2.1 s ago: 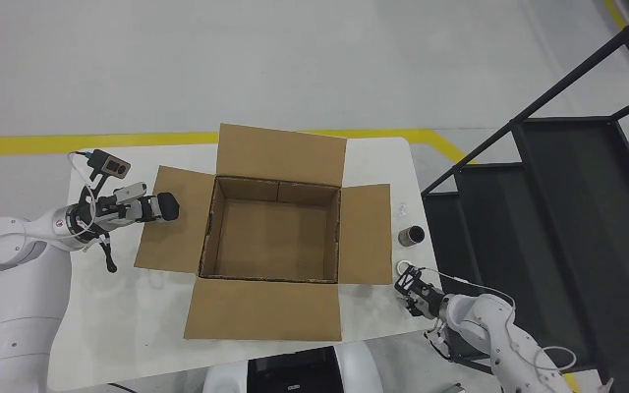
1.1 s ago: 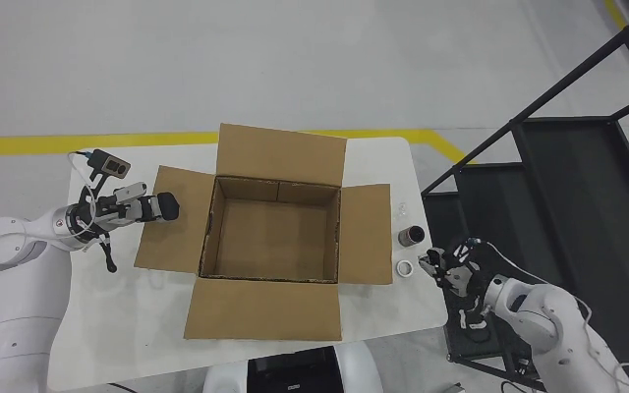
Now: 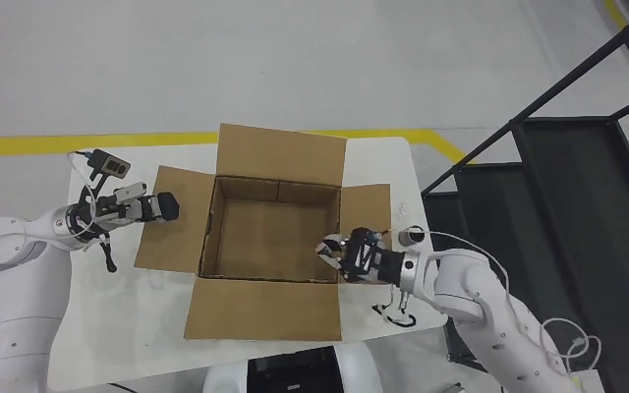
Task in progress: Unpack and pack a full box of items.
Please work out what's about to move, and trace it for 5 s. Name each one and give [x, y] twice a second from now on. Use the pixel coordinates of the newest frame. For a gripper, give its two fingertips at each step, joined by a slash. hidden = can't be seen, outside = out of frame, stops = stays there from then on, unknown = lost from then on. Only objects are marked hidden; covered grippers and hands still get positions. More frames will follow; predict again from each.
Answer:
small metal part: [323, 248] [309, 242] [293, 245] [278, 249] [271, 251] stops
white tape roll: hidden hidden hidden [404, 268] [404, 268] [404, 268] [404, 268] [404, 268] [404, 268] [407, 267] [422, 258]
robot's right gripper: [319, 253]/[321, 249] [305, 231]/[307, 227] [297, 241]/[299, 236] [285, 270]/[303, 211] [388, 230]/[422, 179] [424, 253]/[463, 222] [413, 271]/[450, 250] [404, 271]/[420, 262] [404, 268]/[415, 262] [404, 269]/[413, 265] [410, 260]/[411, 259]

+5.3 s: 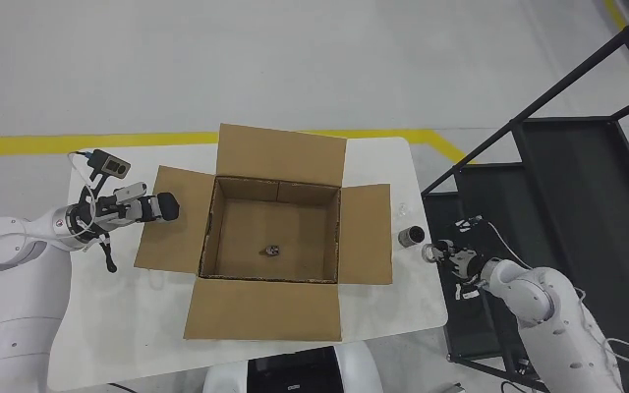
white tape roll: [430, 253] [429, 213] [326, 234] hidden hidden hidden hidden [284, 239] stops
robot's right gripper: [431, 250]/[432, 249] [430, 208]/[431, 208] [330, 226]/[331, 226] [296, 222]/[297, 221] [279, 234]/[280, 233] [274, 247]/[287, 217] [269, 266]/[293, 203] [370, 214]/[412, 167] [411, 219]/[455, 199] [401, 234]/[444, 223] [391, 237]/[432, 229]

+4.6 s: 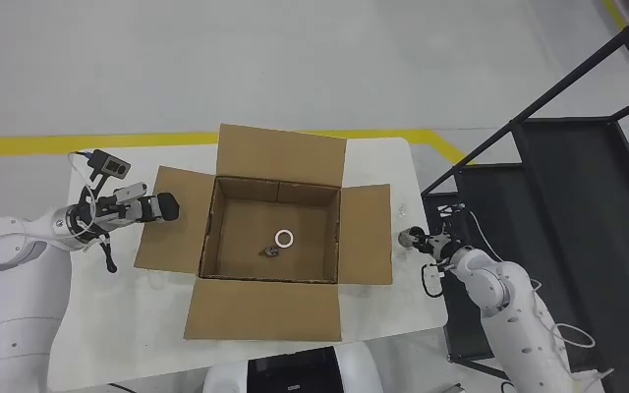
dark metal cylinder: [411, 236] [411, 236] [410, 235] [420, 201] [369, 202] [302, 219] stops
robot's right gripper: [398, 236]/[439, 225] [390, 239]/[430, 230] [403, 232]/[418, 228] [436, 195]/[455, 189] [346, 222]/[361, 202] [288, 226]/[301, 207] [288, 227]/[300, 211] [292, 227]/[303, 212] [289, 228]/[305, 207] [276, 246]/[308, 198] [298, 263]/[321, 206]

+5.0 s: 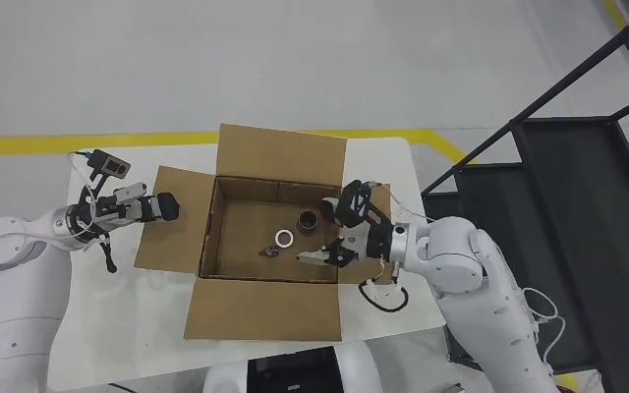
cardboard box: [272, 232] [272, 232] [272, 232] [268, 233] [262, 235] [261, 235] [261, 235] [261, 235] [261, 235] [262, 226] [264, 212]
robot's left gripper: [181, 203]/[140, 187] [142, 183]/[101, 161] [162, 192]/[140, 161] [198, 192]/[161, 161] [235, 205]/[213, 171] [227, 203]/[207, 168] [227, 205]/[209, 171] [211, 194]/[178, 164] [202, 198]/[166, 171] [196, 199]/[159, 173] [196, 201]/[160, 174]
robot's right gripper: [298, 263]/[321, 206] [384, 227]/[402, 198] [386, 233]/[407, 219] [356, 265]/[371, 230] [320, 291]/[331, 246] [288, 295]/[308, 252] [283, 287]/[305, 244] [331, 304]/[345, 257] [332, 368]/[340, 314] [319, 371]/[320, 316] [316, 339]/[317, 294]

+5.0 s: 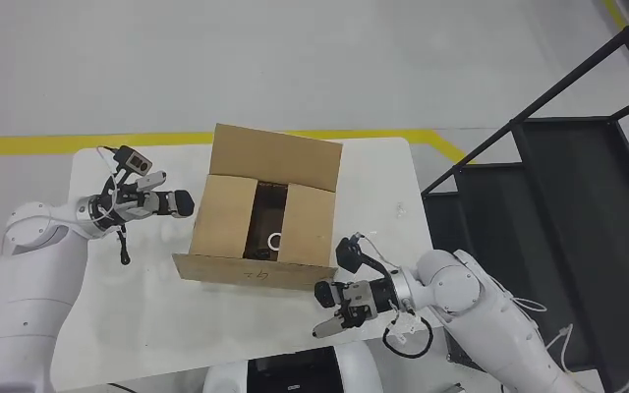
cardboard box: [264, 212] [265, 211] [265, 211] [265, 211] [266, 211] [267, 214] [266, 228] stops
robot's left gripper: [196, 201]/[160, 174] [196, 202]/[160, 175] [187, 169]/[149, 133] [195, 157]/[171, 120] [205, 146]/[197, 118] [221, 138]/[212, 109] [224, 154]/[204, 122] [229, 190]/[221, 160] [231, 205]/[231, 175] [225, 213]/[229, 186] [214, 217]/[221, 193]
robot's right gripper: [316, 339]/[317, 294] [301, 295]/[313, 261] [294, 287]/[311, 257] [296, 299]/[310, 262] [299, 304]/[313, 265] [300, 308]/[314, 268] [297, 313]/[311, 271] [294, 308]/[312, 267] [293, 300]/[313, 261] [292, 298]/[312, 260] [295, 293]/[315, 256]

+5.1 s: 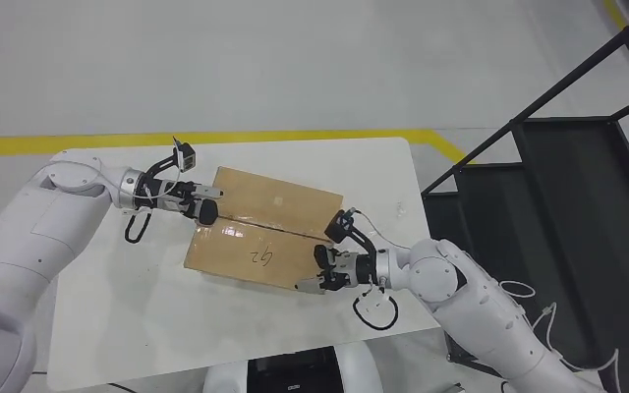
robot's right gripper: [296, 290]/[317, 254] [350, 234]/[371, 215] [375, 237]/[408, 212] [382, 234]/[410, 200] [383, 236]/[409, 202] [386, 232]/[417, 204] [381, 221]/[414, 202] [379, 222]/[412, 203] [387, 212]/[400, 204] [393, 207]/[394, 207] [379, 233]/[404, 204]

